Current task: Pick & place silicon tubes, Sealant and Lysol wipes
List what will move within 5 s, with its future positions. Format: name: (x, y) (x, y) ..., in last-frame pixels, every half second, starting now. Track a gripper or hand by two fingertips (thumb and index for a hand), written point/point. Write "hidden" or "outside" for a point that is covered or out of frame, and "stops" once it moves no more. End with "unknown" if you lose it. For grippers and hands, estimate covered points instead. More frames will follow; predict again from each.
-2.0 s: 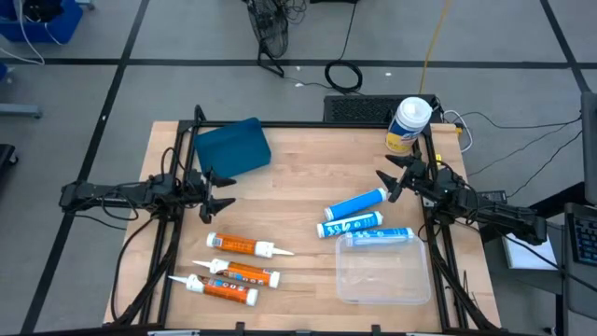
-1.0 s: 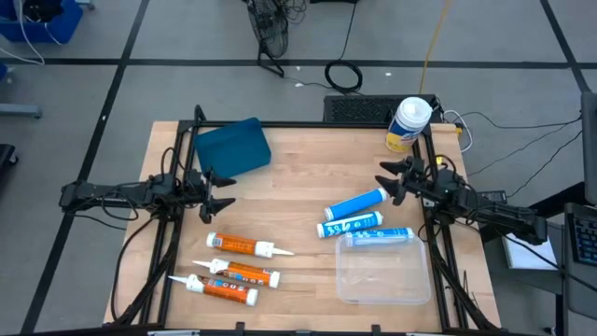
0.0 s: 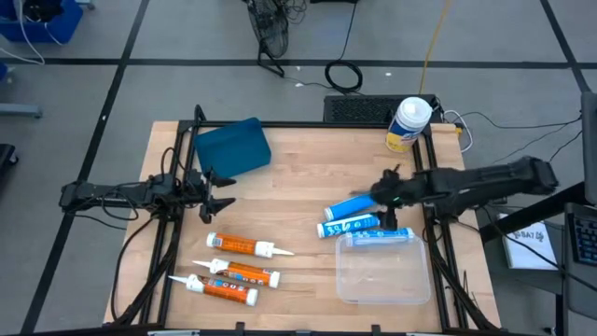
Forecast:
blue silicone tube: (355, 203) (355, 203) (357, 205) (340, 202) (311, 196) (297, 191) (292, 187) (287, 183) (281, 178) (249, 155) (204, 130)
robot's left gripper: (238, 182)/(237, 199) (238, 182)/(237, 199) (238, 182)/(237, 199) (238, 182)/(237, 199) (238, 182)/(237, 199) (234, 168)/(237, 184) (265, 167)/(271, 186) (296, 171)/(297, 193) (292, 169)/(295, 184) (223, 117)/(236, 127) (202, 111)/(217, 118)
robot's right gripper: (369, 212)/(370, 194) (366, 206)/(364, 189) (367, 208)/(365, 197) (347, 193)/(348, 180) (299, 200)/(298, 185) (286, 198)/(285, 184) (282, 191)/(281, 178) (282, 193)/(281, 180) (283, 194)/(282, 181) (286, 202)/(283, 180) (283, 196)/(281, 173)

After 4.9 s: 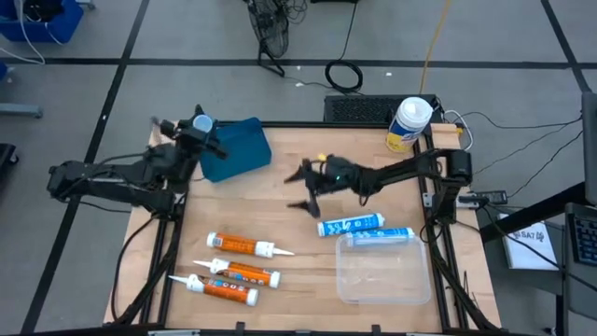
blue silicone tube: (202, 128) (211, 138) (219, 146) (226, 140) stops
clear plastic bin: (382, 269) (382, 269) (382, 269) (382, 269) (382, 269) (382, 269) (382, 269) (384, 273) (387, 282) (390, 292) (392, 298)
robot's left gripper: (201, 111)/(216, 118) (223, 124)/(234, 134) (227, 126)/(234, 136) (237, 124)/(243, 135) (229, 116)/(238, 134) (236, 121)/(245, 137) (266, 149)/(265, 169) (259, 163)/(257, 184) stops
robot's right gripper: (284, 200)/(282, 178) (290, 184)/(288, 159) (306, 167)/(311, 142) (312, 174)/(318, 150) (313, 175)/(319, 152) (313, 176)/(319, 153) (313, 197)/(315, 172) (343, 215)/(345, 191) (364, 229)/(366, 207) (358, 230)/(358, 209) (359, 213)/(360, 191)

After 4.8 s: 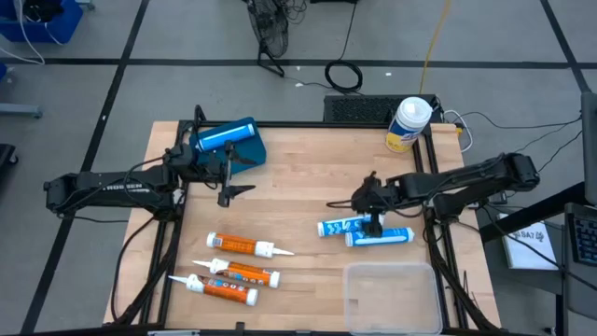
blue silicone tube: (351, 224) (349, 220) (347, 215) (345, 211) (342, 209) (339, 206) (339, 206) (339, 207) (336, 205) (318, 190) (322, 183)
blue silicone tube: (380, 237) (380, 239) (381, 242) (382, 244) (382, 246) (384, 248) (385, 250) (386, 253) stops
person's hand: outside outside outside outside outside outside (163, 80)/(172, 87) (104, 141)/(115, 143) (83, 140)/(94, 142) (72, 65)/(82, 70) outside
robot's right gripper: (356, 221)/(357, 199) (362, 222)/(362, 202) (363, 229)/(363, 210) (359, 214)/(362, 194) (358, 217)/(358, 206) (354, 221)/(356, 201) (340, 213)/(342, 192) (341, 219)/(343, 201) (343, 214)/(344, 203) (317, 194)/(318, 181) (319, 194)/(318, 181)

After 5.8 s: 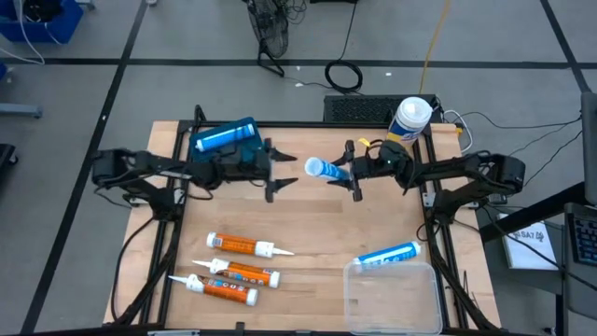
blue silicone tube: (327, 171) (327, 179) (317, 178) (302, 171) (261, 147) (245, 134) (269, 151) (279, 158) (246, 133) (229, 138) (229, 142)
robot's left gripper: (300, 160)/(301, 179) (333, 171)/(331, 192) (338, 173)/(337, 193) (327, 167)/(328, 182) (266, 130)/(273, 143) (238, 125)/(247, 136) (285, 143)/(287, 156) (293, 151)/(292, 166) (246, 122)/(254, 133) (229, 119)/(237, 129) (233, 131)/(239, 141)
robot's right gripper: (325, 180)/(323, 167) (324, 188)/(321, 175) stops

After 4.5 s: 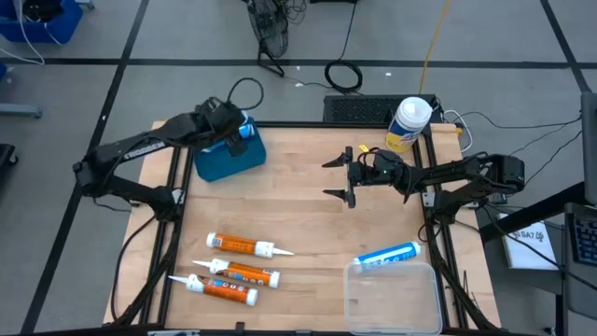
robot's left gripper: (229, 119)/(237, 129) (233, 131)/(239, 141) (231, 131)/(237, 141) (230, 131)/(236, 141) (228, 136)/(234, 146) (228, 139)/(234, 148) (226, 133)/(234, 145) (247, 127)/(255, 139) (274, 142)/(275, 159) (258, 155)/(260, 172) (255, 157)/(257, 173)
robot's right gripper: (321, 188)/(321, 166) (321, 190)/(321, 167) (321, 190)/(321, 167) (321, 190)/(321, 167) (321, 190)/(321, 167) (321, 190)/(321, 167) (321, 190)/(321, 167) (321, 187)/(321, 164) (321, 187)/(321, 164) (319, 214)/(317, 190) (359, 241)/(361, 218)

